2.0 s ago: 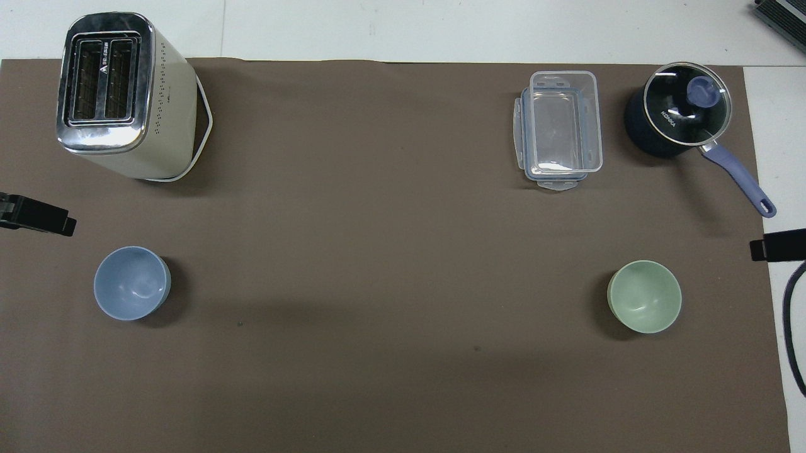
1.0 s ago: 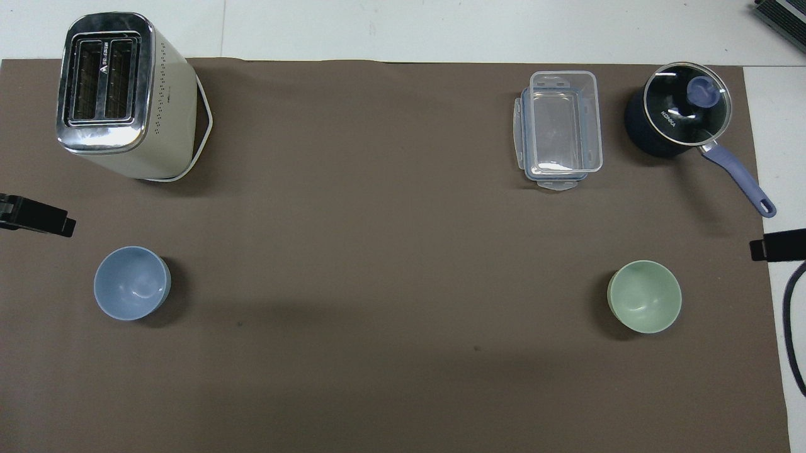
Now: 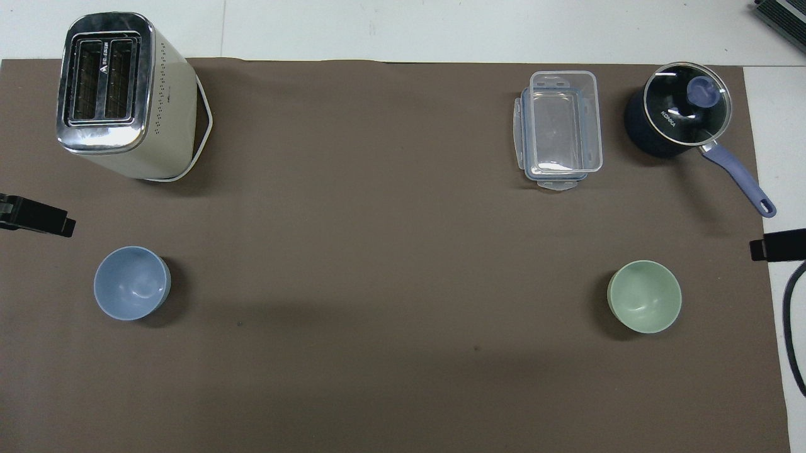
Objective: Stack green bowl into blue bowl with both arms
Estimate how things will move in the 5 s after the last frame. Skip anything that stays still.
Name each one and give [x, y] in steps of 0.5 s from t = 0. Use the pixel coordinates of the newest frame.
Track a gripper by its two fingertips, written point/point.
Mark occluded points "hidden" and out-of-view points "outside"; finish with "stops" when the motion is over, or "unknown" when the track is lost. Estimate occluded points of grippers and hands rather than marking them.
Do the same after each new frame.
robot's left gripper: [65, 227]/outside [65, 227]/outside [64, 227]/outside [64, 227]/outside [64, 227]/outside [64, 227]/outside [62, 228]/outside [60, 242]/outside [65, 260]/[13, 252] [90, 276]/[46, 271] [116, 282]/[77, 279]

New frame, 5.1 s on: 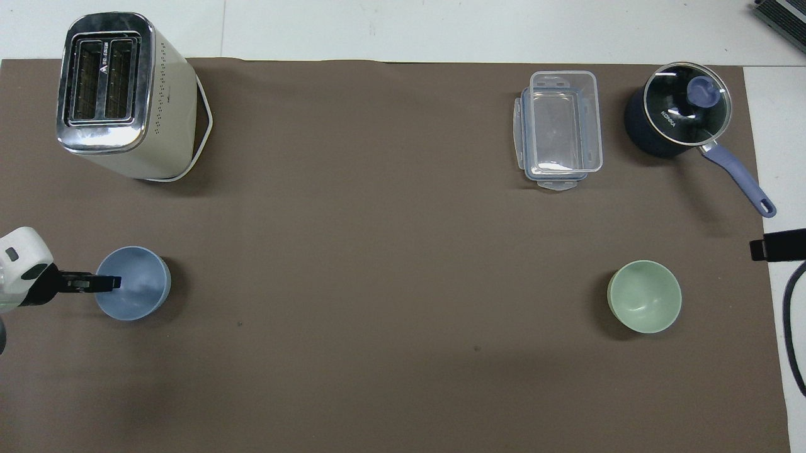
blue bowl: [132, 283] [136, 282] [149, 274] [231, 262] [333, 270] [387, 292] [402, 296] stops
robot's left gripper: [115, 281]/[82, 279] [103, 279]/[101, 279] [109, 272]/[107, 272] [195, 259]/[193, 259] [299, 270]/[297, 270] [357, 293]/[356, 294] [374, 294]/[361, 295] [379, 266]/[335, 272] [289, 240]/[240, 238] [153, 212]/[91, 201] [108, 197]/[43, 187]

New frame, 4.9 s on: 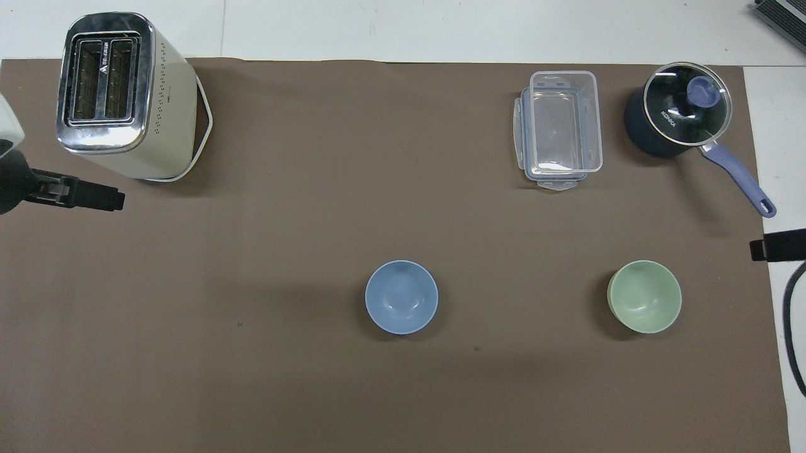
robot's left gripper: [115, 199]/[50, 189] [82, 206]/[18, 193] [68, 207]/[3, 194] stops
robot's right gripper: outside/[758, 250] outside/[758, 250] outside/[758, 250] outside/[758, 250] outside/[758, 250] outside/[758, 250] outside/[760, 252] outside/[773, 254] outside/[772, 255] outside/[770, 256] [759, 260]/[696, 263]

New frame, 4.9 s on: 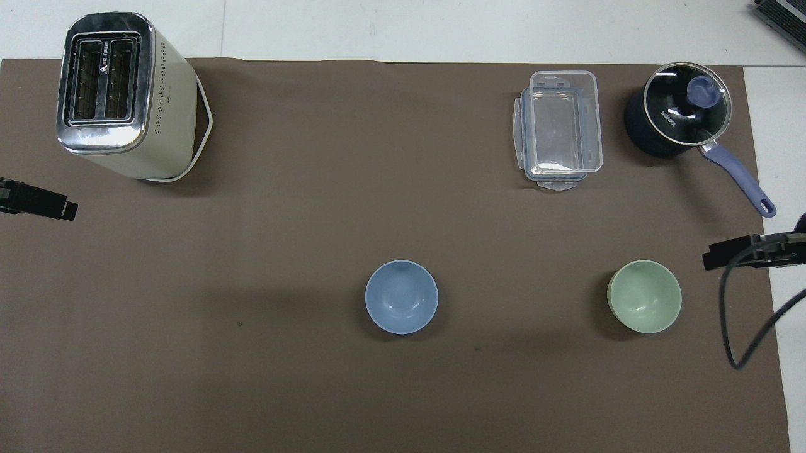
green bowl: [645, 297] [645, 297] [645, 297] [645, 297] [645, 297] [654, 288] [642, 271] [546, 275] [466, 287] [424, 301] [410, 305]
robot's right gripper: [772, 259]/[706, 262] [717, 262]/[665, 270] [703, 275]/[659, 288] [699, 281]/[659, 296] [678, 287]/[669, 290] [686, 279]/[684, 279] [674, 258]/[672, 259] [581, 264]/[579, 264] [496, 281]/[493, 282] [456, 297]/[454, 297] [449, 296]/[447, 297]

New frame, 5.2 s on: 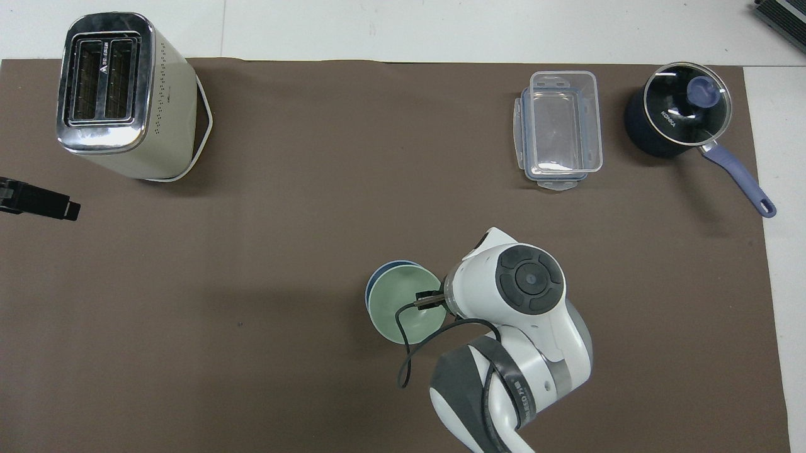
robot's right gripper: [445, 297]/[443, 297] [442, 297]/[440, 298] [438, 298]/[436, 298] [439, 296]/[437, 296] [446, 289]/[425, 293] [481, 264]/[433, 269] [553, 244]/[501, 245] [635, 254]/[580, 245] [711, 256]/[655, 247] [784, 221]/[719, 214] outside/[763, 219]

